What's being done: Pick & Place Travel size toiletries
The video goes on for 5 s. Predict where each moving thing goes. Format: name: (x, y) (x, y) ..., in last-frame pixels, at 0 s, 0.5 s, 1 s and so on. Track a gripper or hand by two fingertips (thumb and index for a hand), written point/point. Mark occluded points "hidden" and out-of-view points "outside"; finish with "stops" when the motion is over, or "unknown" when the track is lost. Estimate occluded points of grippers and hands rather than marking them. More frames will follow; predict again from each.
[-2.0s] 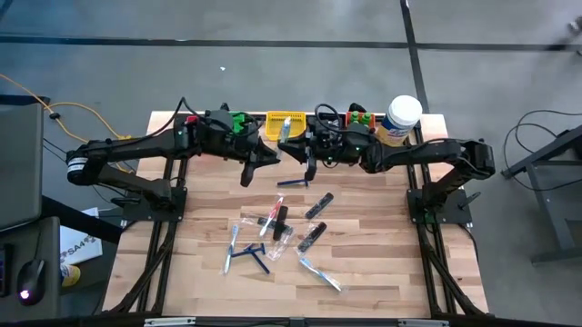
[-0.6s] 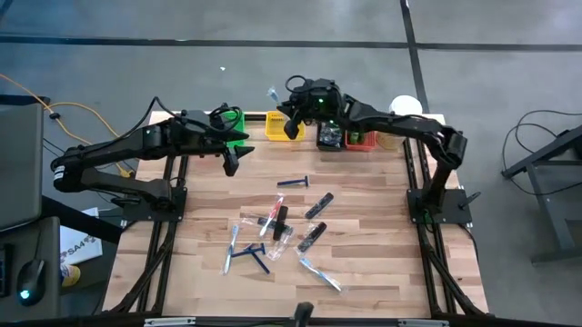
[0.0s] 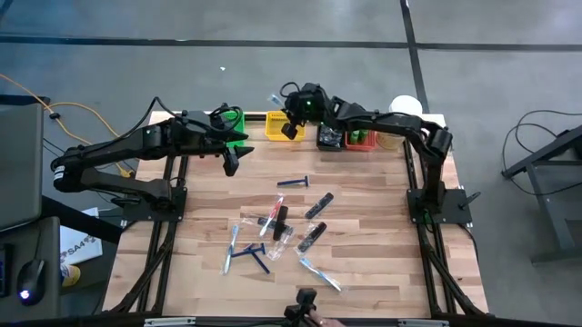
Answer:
light blue wrapped toothbrush: (281, 107) (284, 110) (287, 115) (285, 120) stops
operator's hand: (309, 320)/(311, 312) (312, 316)/(314, 304) (317, 316)/(318, 303) (321, 318)/(324, 305) (326, 320)/(330, 308) outside outside outside outside outside outside
robot's left gripper: (249, 137)/(254, 147) (249, 137)/(253, 147) (248, 138)/(252, 148) (248, 138)/(252, 148) (247, 137)/(251, 148) (225, 156)/(233, 163) (216, 188)/(225, 192) (218, 219)/(229, 223) (221, 241)/(232, 245) (227, 248)/(238, 251) (225, 253)/(234, 256)
robot's right gripper: (282, 109)/(282, 108) (284, 113)/(284, 112) (288, 119)/(289, 118) (288, 122)/(291, 117) (297, 122)/(300, 117) (318, 146)/(323, 142) (318, 163)/(322, 159) (324, 154)/(329, 149) stops

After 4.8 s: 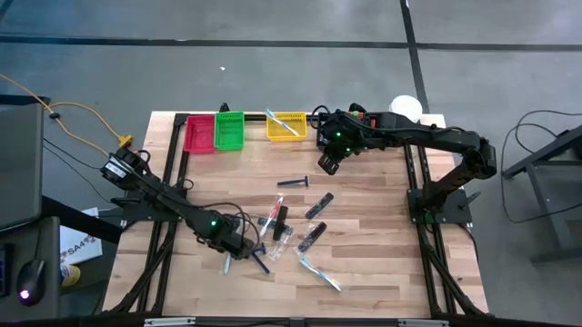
blue wrapped toothbrush: (230, 249) (230, 249) (230, 249) (233, 231) (241, 204) (251, 181) (259, 170) (262, 167) (266, 165) (276, 135) (290, 99)
robot's left gripper: (226, 248)/(237, 252) (225, 257)/(230, 259) (229, 257)/(229, 257) (233, 242)/(233, 242) (247, 210)/(247, 210) (254, 186)/(254, 186) (262, 179)/(262, 179) (262, 179)/(262, 180) (260, 171)/(262, 182) (243, 158)/(247, 168) (242, 158)/(246, 168)
robot's right gripper: (323, 152)/(327, 146) (323, 152)/(327, 147) (323, 154)/(327, 149) (317, 161)/(320, 155) (295, 166)/(297, 160) (271, 174)/(271, 163) (258, 171)/(259, 159) (253, 172)/(253, 166) (255, 165)/(255, 164) (268, 133)/(268, 133) (281, 99)/(282, 99)

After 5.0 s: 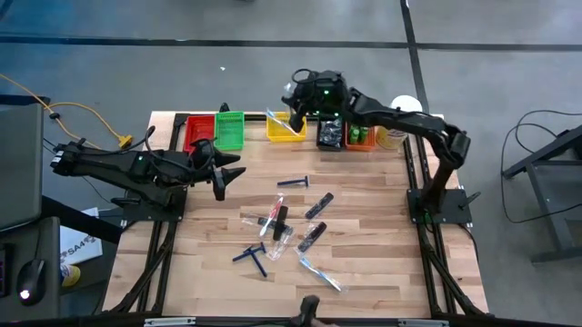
blue wrapped toothbrush: (290, 99) (285, 111) (284, 120) (284, 123) stops
operator's hand: (311, 325)/(315, 320) (308, 315)/(307, 304) (307, 310)/(304, 297) (307, 310)/(304, 297) (311, 310)/(309, 297) (314, 309)/(314, 295) outside outside outside outside outside
robot's left gripper: (242, 158)/(246, 168) (242, 158)/(246, 167) (241, 159)/(246, 168) (241, 159)/(246, 168) (241, 159)/(246, 168) (241, 159)/(246, 168) (239, 168)/(245, 174) (248, 191)/(256, 195) (256, 209)/(264, 213) (260, 216)/(268, 222) (264, 219)/(273, 226)
robot's right gripper: (281, 99)/(282, 99) (276, 109)/(276, 109) (279, 111)/(279, 111) (278, 116)/(278, 116) (283, 120)/(284, 119) (287, 123)/(290, 118) (301, 123)/(304, 118) (312, 122)/(316, 116) (320, 136)/(324, 130) stops

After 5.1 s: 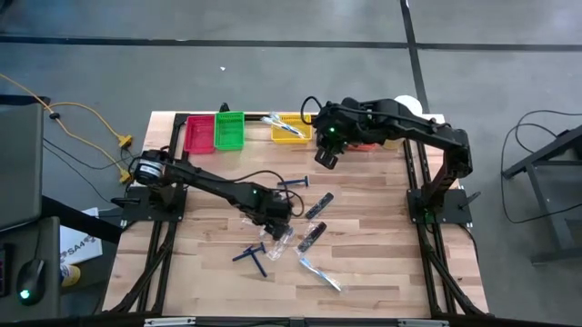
red wrapped toothbrush: (271, 215) (271, 215) (270, 216) (271, 210) (277, 182) (285, 172) (288, 174) (291, 174) (291, 174) (290, 176) (287, 148)
robot's left gripper: (263, 220)/(272, 226) (260, 226)/(269, 232) (261, 230)/(264, 233) (257, 228)/(259, 230) (261, 198)/(264, 201) (270, 187)/(272, 190) (271, 185)/(272, 189) (279, 186)/(280, 189) (281, 184)/(282, 188) (281, 184)/(282, 190) (257, 167)/(263, 178)
robot's right gripper: (323, 139)/(327, 132) (323, 139)/(327, 132) (324, 139)/(327, 131) (339, 130)/(342, 122) (332, 147)/(335, 140) (301, 172)/(303, 165) (291, 182)/(294, 173) (284, 179)/(285, 165) (284, 178)/(285, 171) (285, 172)/(285, 171) (288, 141)/(288, 141)

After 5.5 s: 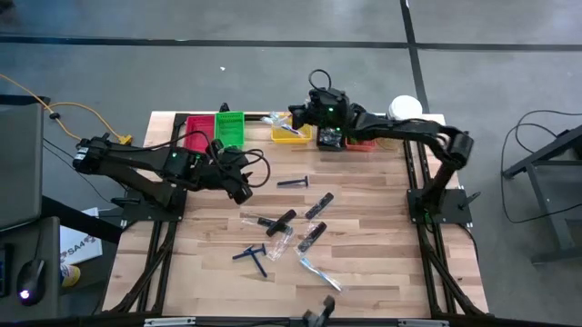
red wrapped toothbrush: (285, 119) (286, 123) (288, 126) (288, 127) (290, 127) (291, 129) (293, 133) stops
robot's left gripper: (245, 161)/(252, 172) (241, 161)/(249, 171) (240, 161)/(248, 171) (240, 161)/(248, 171) (240, 161)/(248, 171) (240, 161)/(248, 171) (240, 161)/(248, 171) (239, 161)/(247, 171) (236, 165)/(244, 175) (229, 161)/(236, 171) (221, 163)/(227, 174)
robot's right gripper: (289, 107)/(289, 107) (288, 113)/(289, 113) (291, 115)/(292, 115) (289, 115)/(294, 115) (293, 108)/(299, 108) (300, 98)/(303, 98) (305, 90)/(307, 91) (304, 103)/(304, 103) (322, 125)/(322, 125) (334, 169)/(334, 169) (324, 221)/(328, 215)

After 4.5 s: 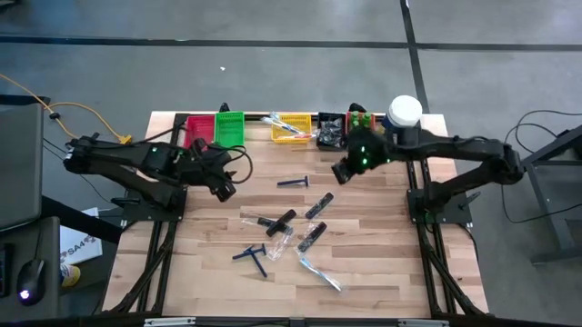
robot's left gripper: (229, 161)/(236, 171) (221, 163)/(227, 174) (218, 166)/(223, 177) stops
robot's right gripper: (334, 169)/(334, 169) (324, 221)/(328, 215) (320, 271)/(322, 262) (317, 276)/(318, 267) (320, 280)/(321, 271) (320, 280)/(320, 270) (317, 289)/(318, 275) (318, 285)/(318, 269) (318, 282)/(317, 266) (320, 276)/(320, 267) (320, 277)/(320, 276)

